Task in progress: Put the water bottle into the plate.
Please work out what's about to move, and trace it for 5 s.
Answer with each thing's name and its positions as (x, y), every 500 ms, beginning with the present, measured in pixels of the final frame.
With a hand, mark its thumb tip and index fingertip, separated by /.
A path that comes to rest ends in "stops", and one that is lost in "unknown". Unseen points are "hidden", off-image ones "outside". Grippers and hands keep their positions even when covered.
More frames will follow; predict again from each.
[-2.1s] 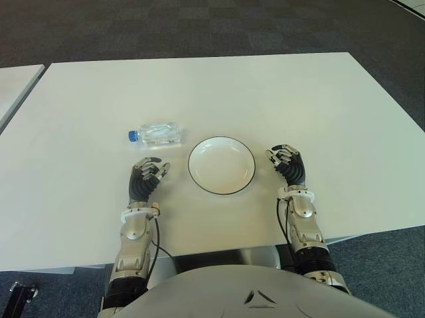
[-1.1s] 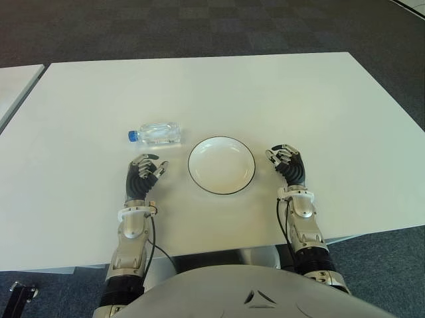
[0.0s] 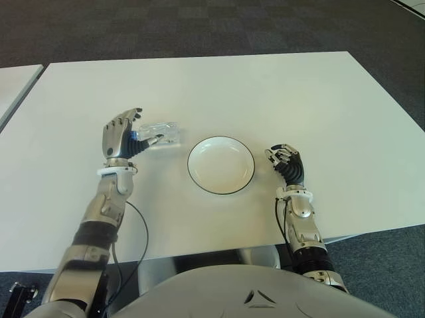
clear water bottle with blue cap: (157, 134) (157, 134) (157, 134) (157, 134) (157, 134) (156, 133) (155, 133) (152, 134) (150, 134) stops
left robot hand: (163, 135)/(141, 110) (166, 131)/(143, 102) (171, 133)/(153, 105) (178, 144)/(165, 117) (181, 144)/(169, 117) (180, 144)/(170, 118) (179, 142)/(167, 119) (177, 140)/(163, 120) (174, 137)/(158, 119) (170, 139)/(153, 121) (170, 135)/(152, 121)

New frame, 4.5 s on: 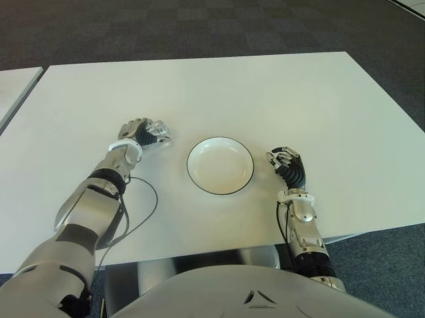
clear water bottle with blue cap: (148, 133) (148, 132) (148, 131) (153, 129) (160, 125) (166, 110) (181, 109) (197, 122) (212, 142) (218, 160) (220, 163)
left robot hand: (170, 139)/(153, 121) (170, 135)/(152, 121) (170, 131)/(151, 120) (175, 130)/(158, 117) (181, 129)/(166, 113) (187, 112)/(171, 92) (201, 115)/(187, 87) (217, 134)/(208, 102) (230, 158)/(227, 125) (233, 179)/(236, 146) (235, 182)/(240, 152)

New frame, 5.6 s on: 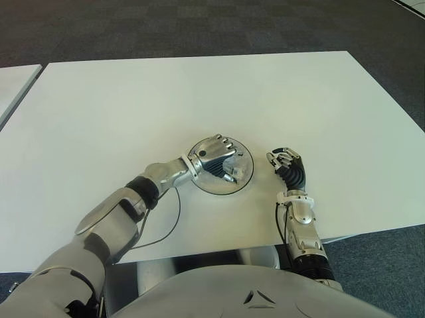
left robot hand: (236, 182)/(242, 154) (236, 185)/(246, 154) (235, 189)/(251, 154) (236, 190)/(254, 153) (239, 187)/(254, 149) (241, 185)/(254, 145) (243, 180)/(252, 138) (239, 176)/(244, 133) (236, 171)/(236, 127) (207, 154)/(192, 119) (169, 146)/(145, 128)

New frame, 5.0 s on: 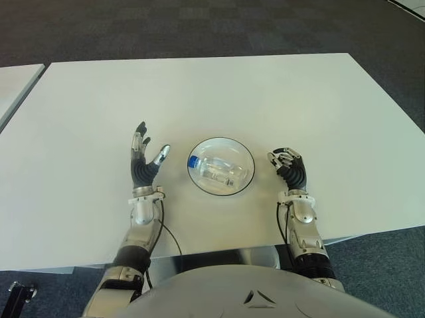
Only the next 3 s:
left robot hand: (169, 146)/(145, 128) (167, 150)/(156, 145) (162, 148)/(149, 144) (167, 146)/(154, 140) (169, 150)/(157, 145) (170, 154)/(161, 149) (171, 157)/(163, 153)

